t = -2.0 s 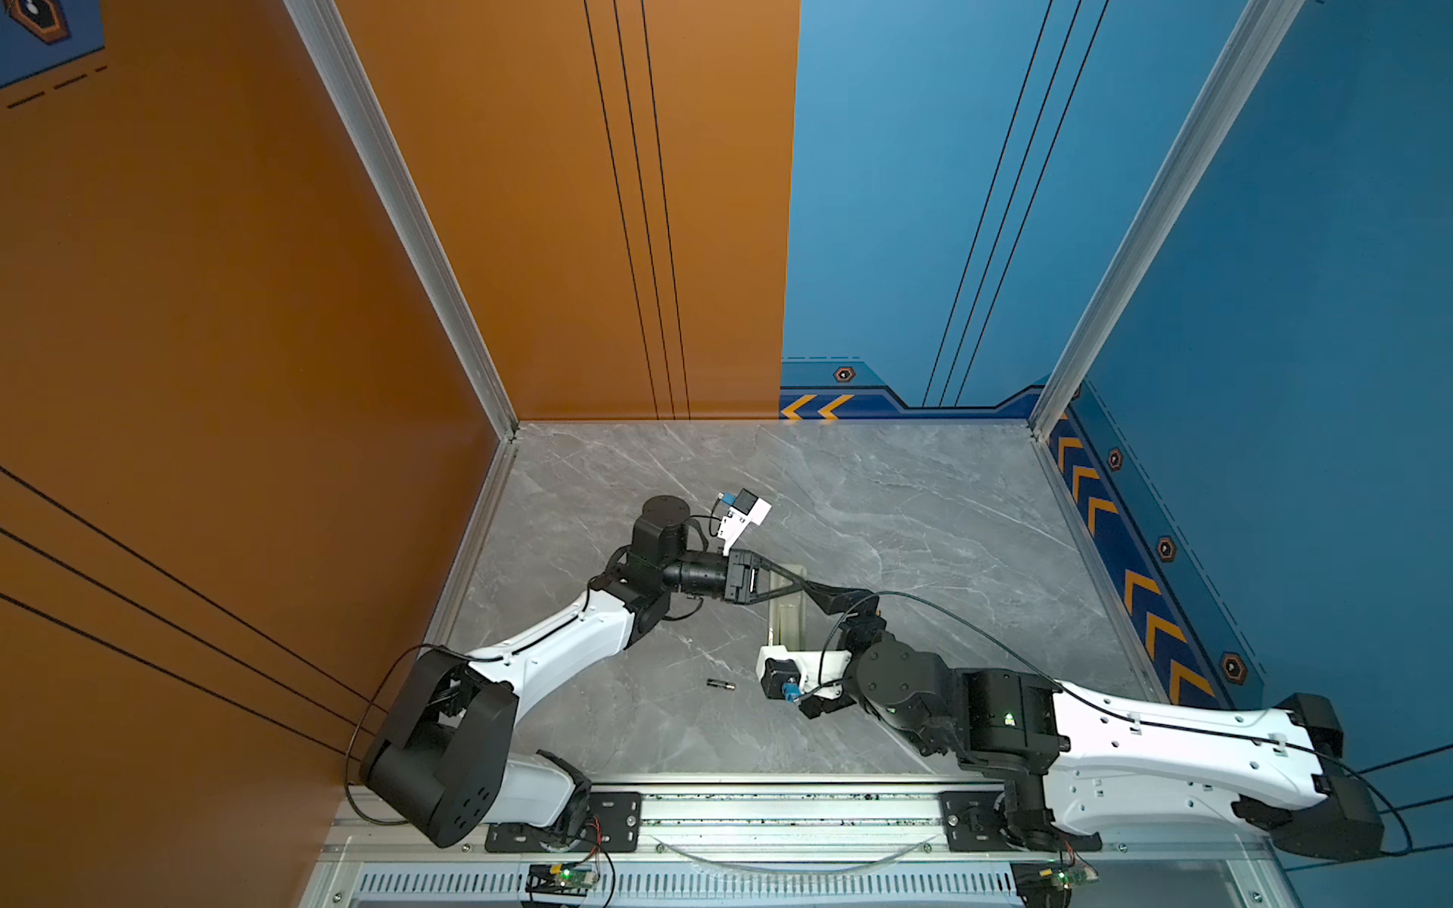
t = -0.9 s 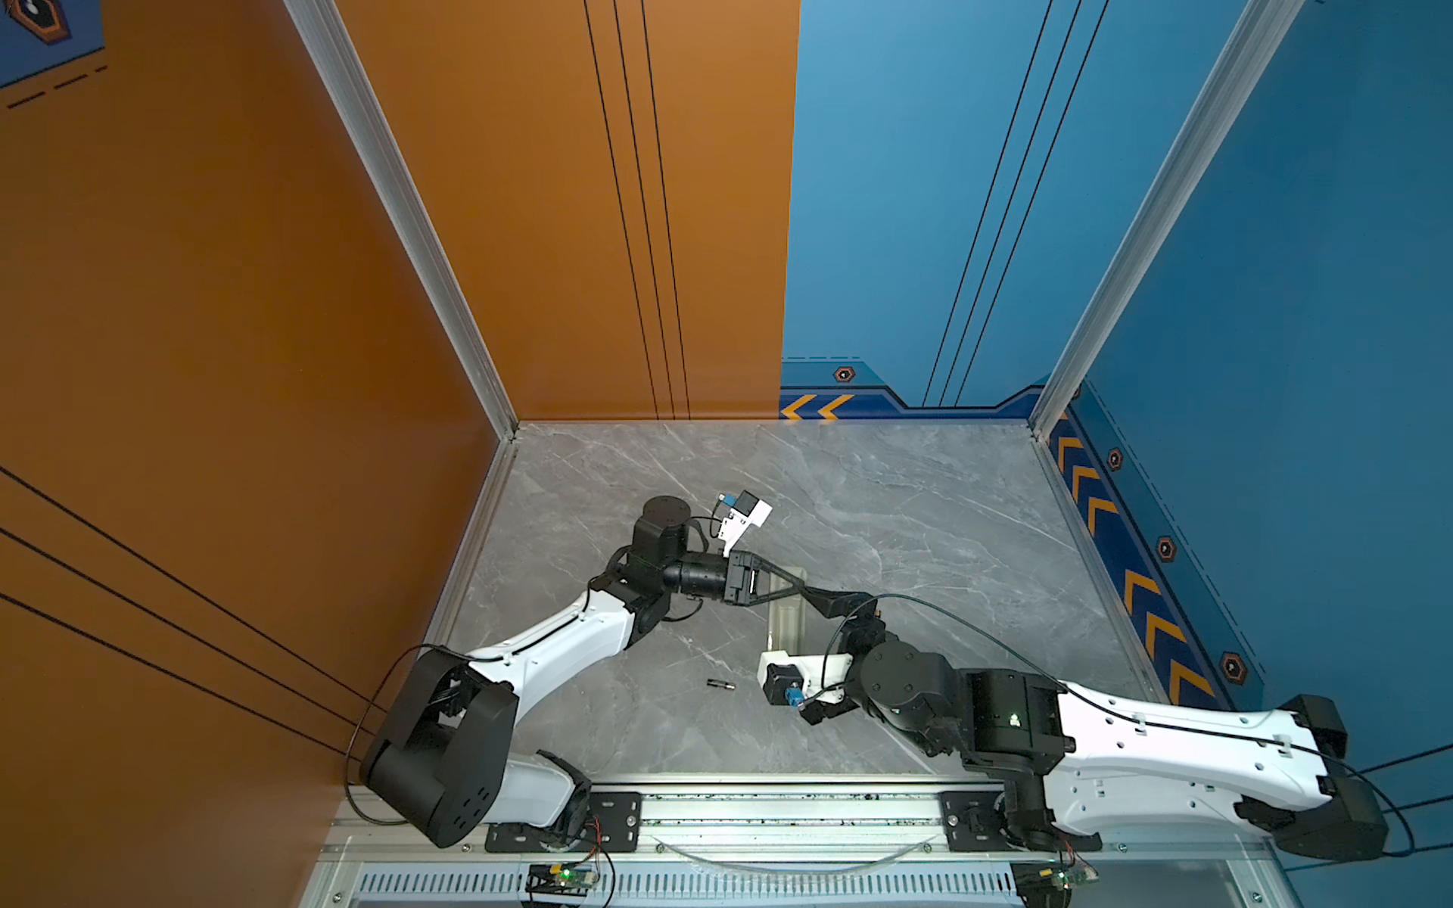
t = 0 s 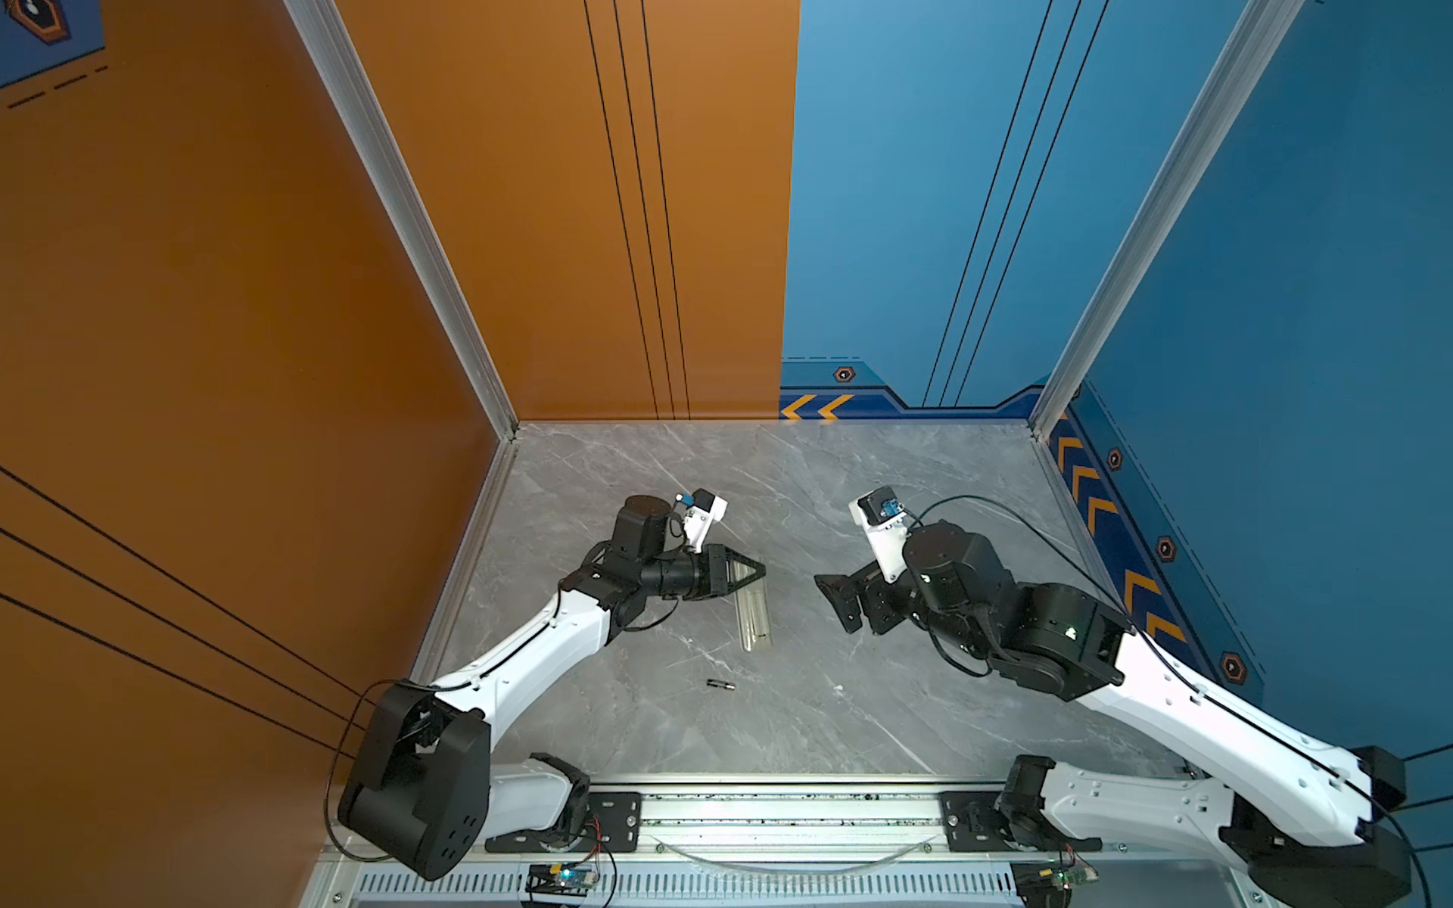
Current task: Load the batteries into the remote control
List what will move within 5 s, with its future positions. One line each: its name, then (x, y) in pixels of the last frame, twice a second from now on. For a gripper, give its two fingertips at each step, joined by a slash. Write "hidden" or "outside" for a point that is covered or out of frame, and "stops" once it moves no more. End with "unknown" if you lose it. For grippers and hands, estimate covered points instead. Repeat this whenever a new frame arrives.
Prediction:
white remote control: (749, 608) (729, 620) stops
robot's left gripper: (756, 572)/(763, 570) (729, 583)/(738, 580) stops
robot's right gripper: (820, 578)/(880, 541) (775, 616)/(824, 588) (745, 627)/(785, 607) (730, 635)/(761, 619) (727, 641)/(754, 629) (725, 641)/(747, 632) stops

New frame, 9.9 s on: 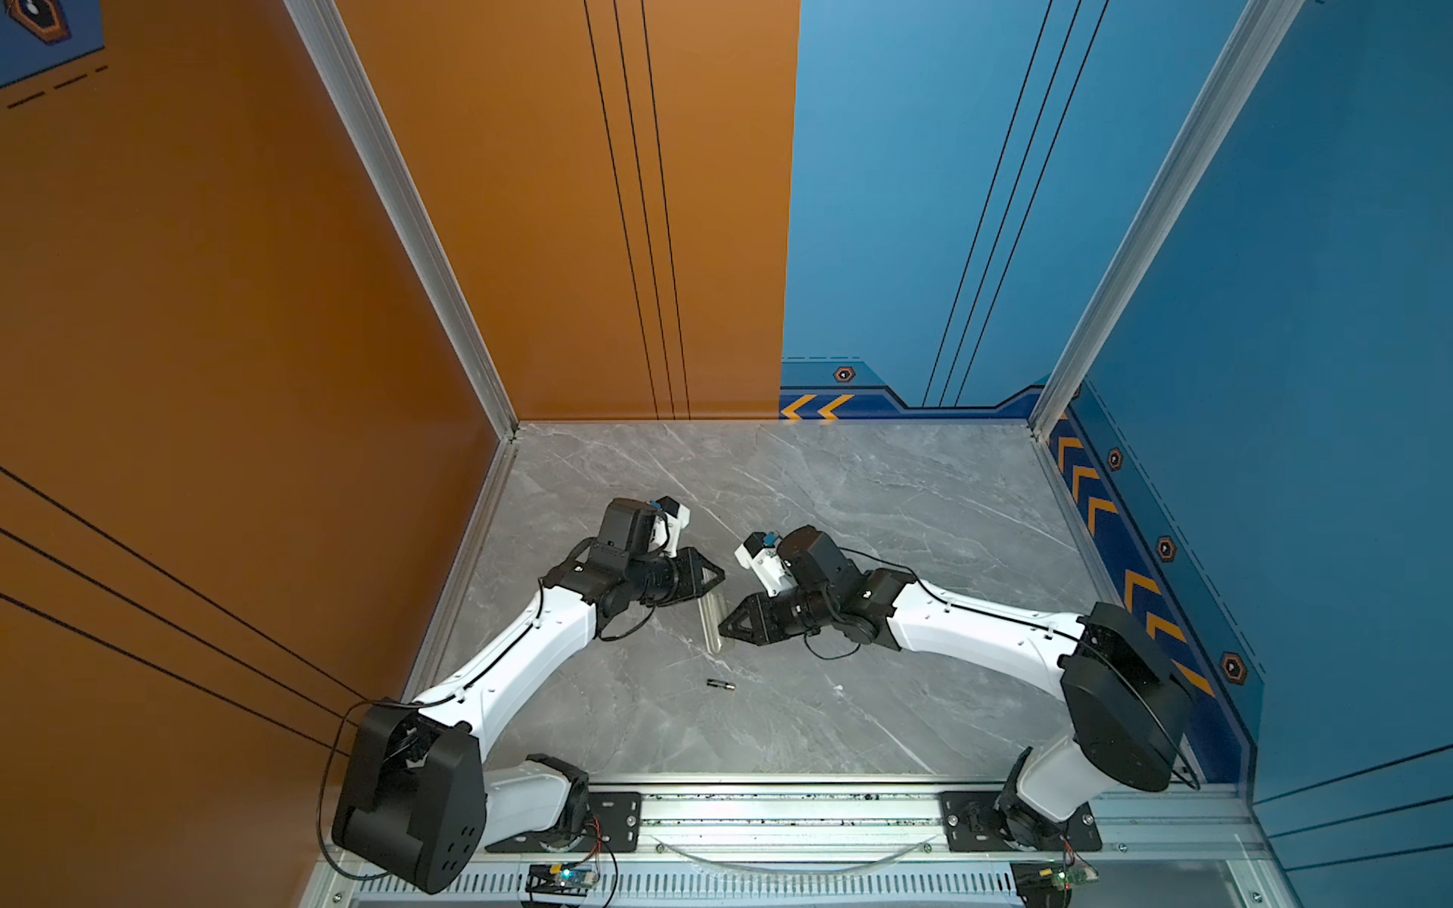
white remote control: (711, 611) (708, 608) (701, 603) (692, 600) (685, 602) (681, 606) stops
robot's left gripper: (713, 578)/(722, 575) (711, 577)/(720, 574) (701, 570)/(710, 567) (684, 565)/(693, 561) (679, 563)/(688, 560) (679, 569)/(688, 566) stops
robot's right gripper: (724, 629)/(732, 628) (723, 629)/(731, 627) (723, 629)/(731, 628) (732, 631)/(740, 630) (772, 617)/(781, 615) (809, 605)/(819, 600) (818, 606)/(828, 601) (822, 602)/(832, 597) (828, 603)/(838, 598) stops

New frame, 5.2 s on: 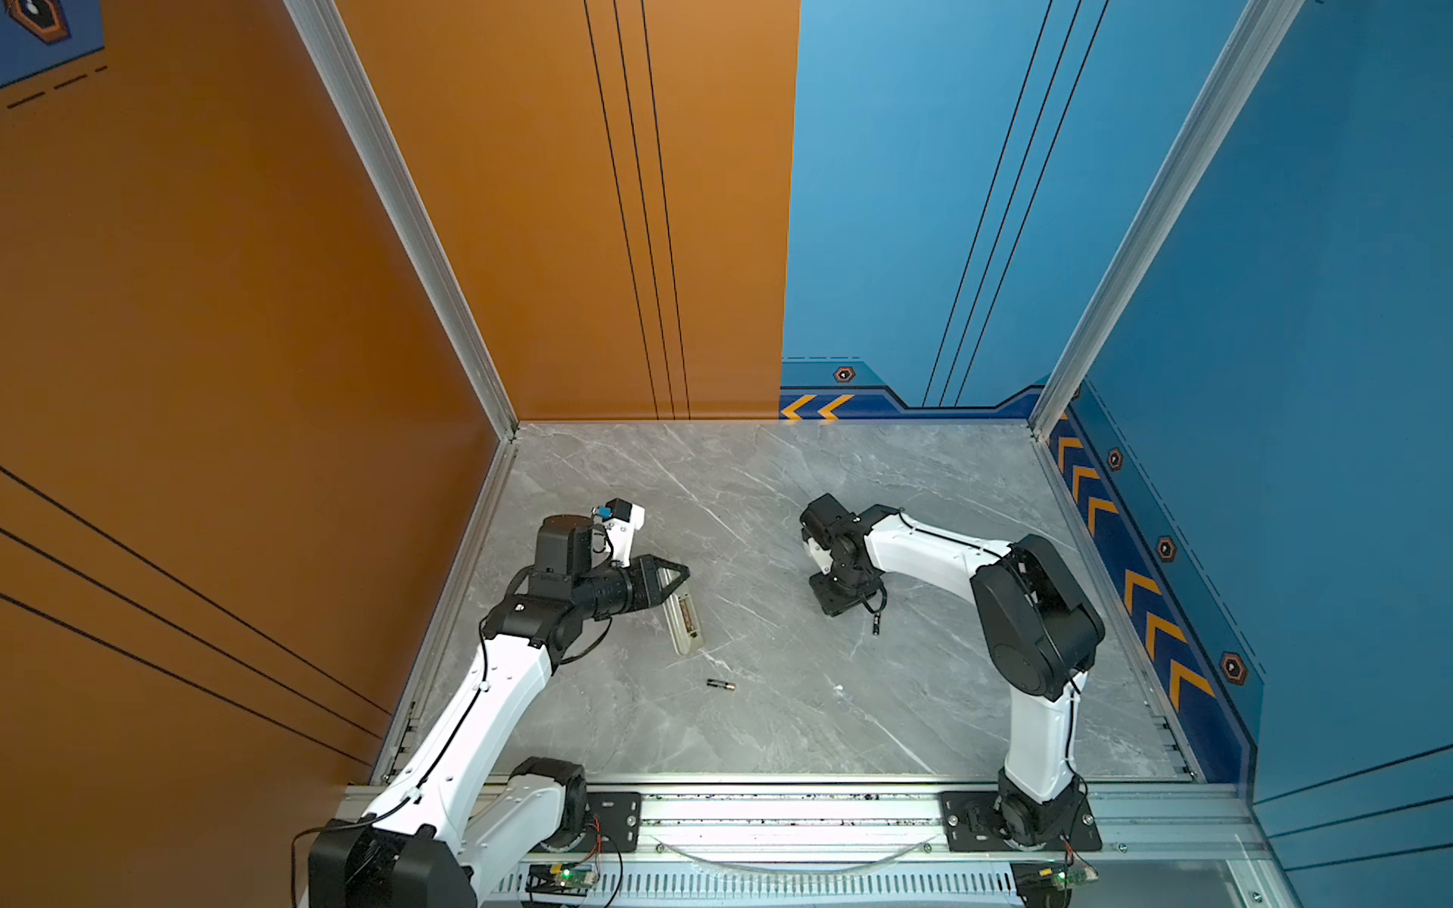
robot's left gripper: (677, 575)/(686, 572) (676, 574)/(684, 572) (672, 582)/(680, 579) (668, 578)/(675, 576) (665, 568)/(672, 567) (656, 573)/(664, 571) (649, 575)/(657, 573) stops
robot's right gripper: (828, 609)/(847, 599) (813, 604)/(841, 587) (768, 640)/(793, 612) (746, 674)/(764, 645) (736, 678)/(753, 653) (726, 687)/(743, 662) (723, 690)/(737, 670) (724, 692)/(735, 673) stops

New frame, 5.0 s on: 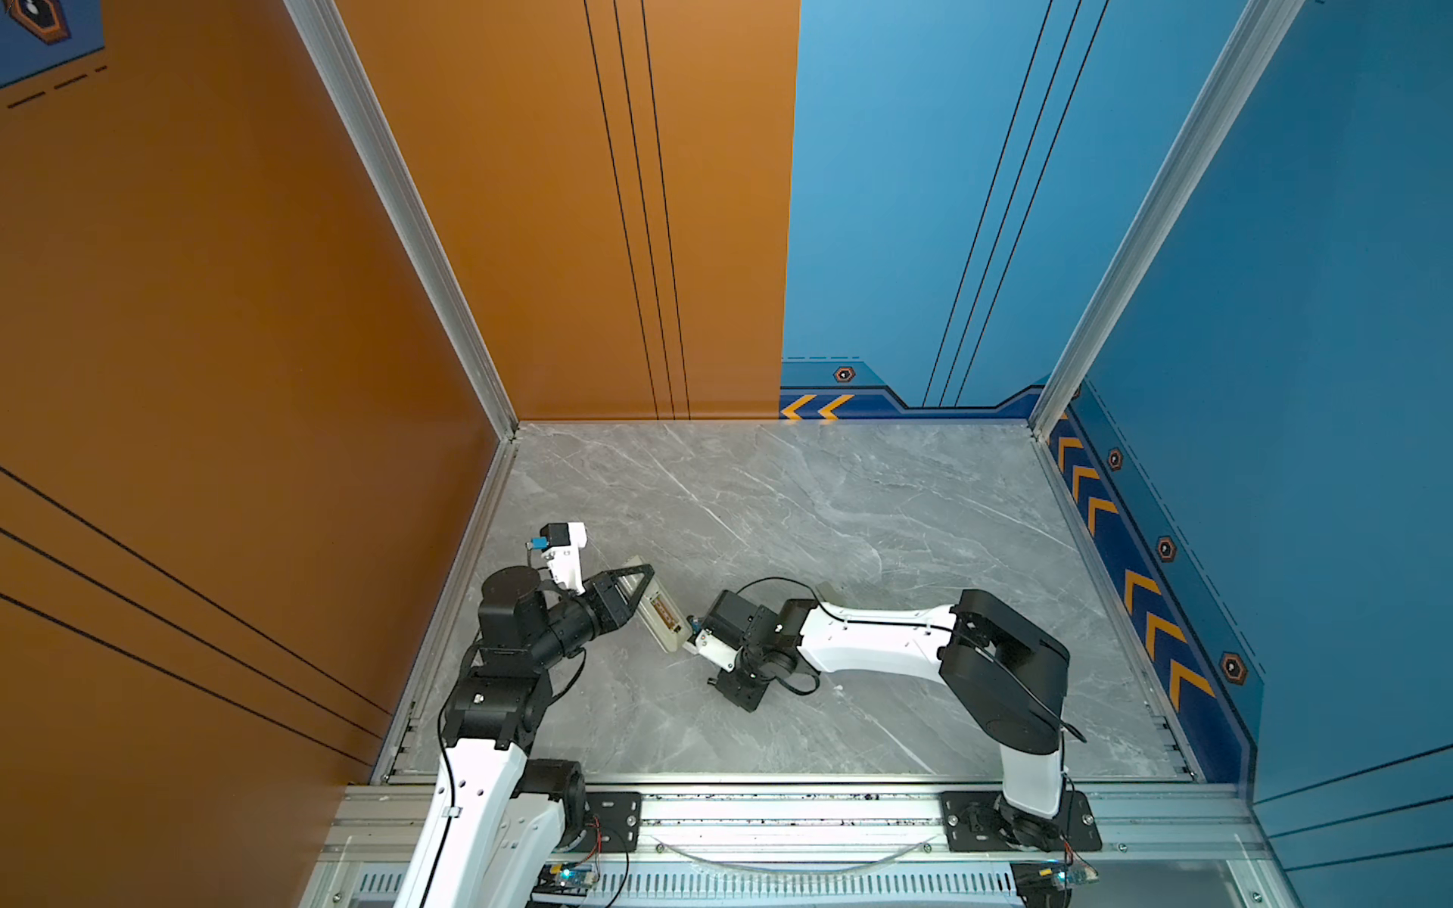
white remote control: (654, 608) (654, 608) (661, 599) (697, 604) (733, 609) (751, 612) (759, 615) (766, 615) (775, 610) stops
small black battery: (720, 683) (720, 683) (749, 667) (774, 645) (798, 622) hidden hidden hidden hidden hidden hidden
robot's left gripper: (642, 573)/(649, 570) (641, 574)/(648, 571) (644, 567)/(650, 564) (673, 568)/(679, 568) (728, 577)/(735, 577) (747, 578)/(753, 579) (755, 581)/(761, 582) (762, 582)/(767, 582) (773, 576)/(777, 574) stops
robot's right gripper: (728, 690)/(732, 683) (729, 688)/(731, 685) (760, 673)/(762, 671) (789, 639)/(791, 637) (818, 625)/(821, 623) (812, 628)/(814, 627) (790, 632)/(793, 631) (786, 635)/(789, 634) (804, 627)/(807, 625) stops

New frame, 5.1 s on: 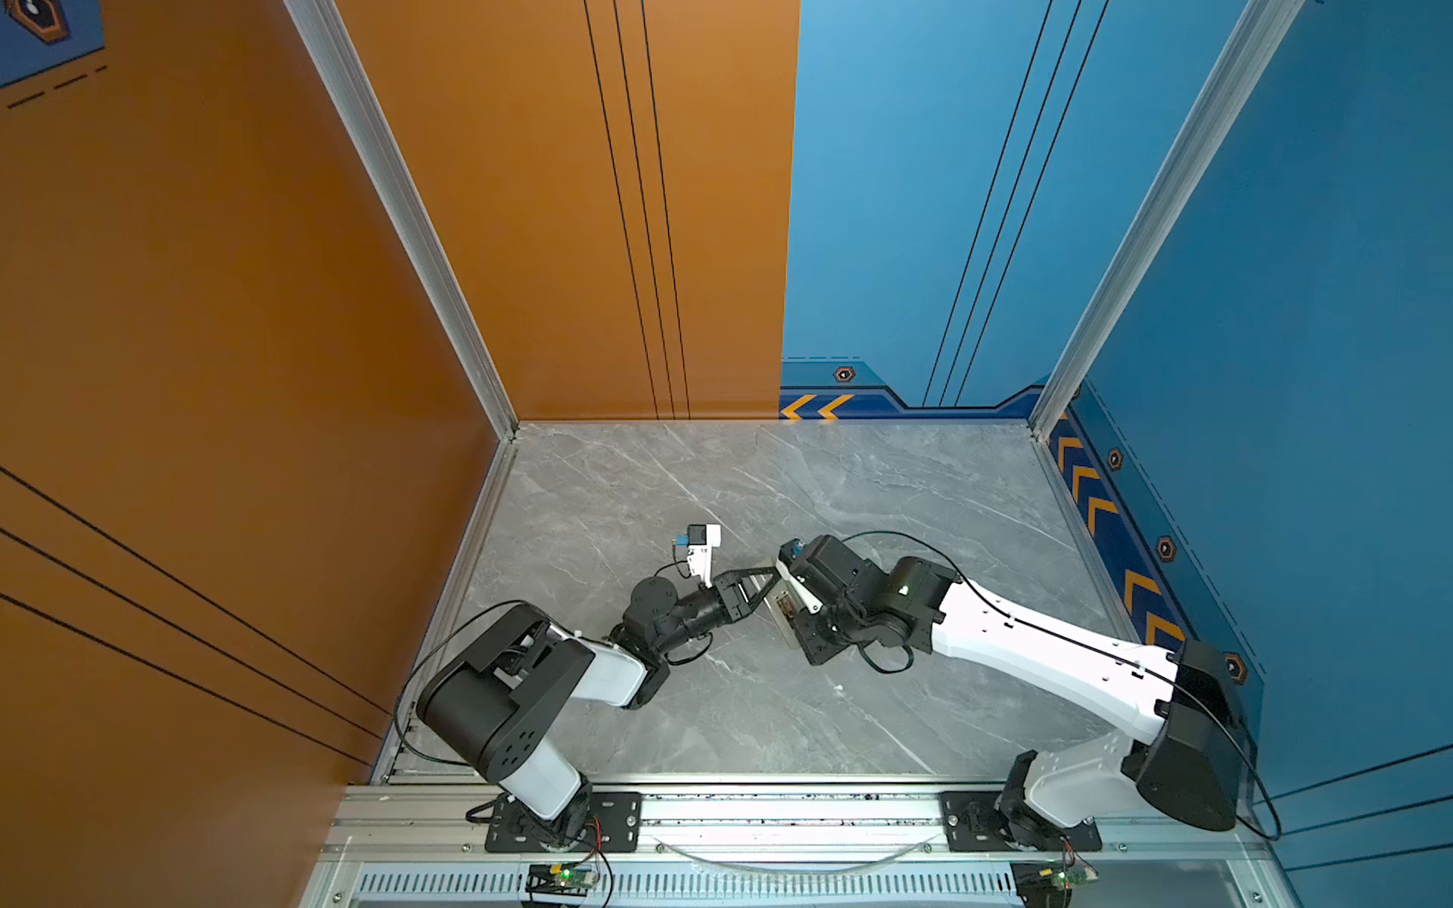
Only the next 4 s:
robot's left gripper: (777, 574)/(780, 572) (780, 575)/(784, 574) (781, 575)/(784, 574) (782, 577)/(786, 575) (784, 578)/(787, 577) (786, 580)/(789, 578) (792, 580)/(795, 578) (798, 584)/(801, 583) (801, 590)/(803, 589)
robot's right gripper: (803, 632)/(806, 631) (797, 626)/(800, 625) (795, 627)/(801, 623) (793, 628)/(803, 621) (789, 630)/(806, 618) (787, 617)/(805, 605) (823, 610)/(836, 593) (825, 654)/(833, 621) (817, 662)/(819, 632)

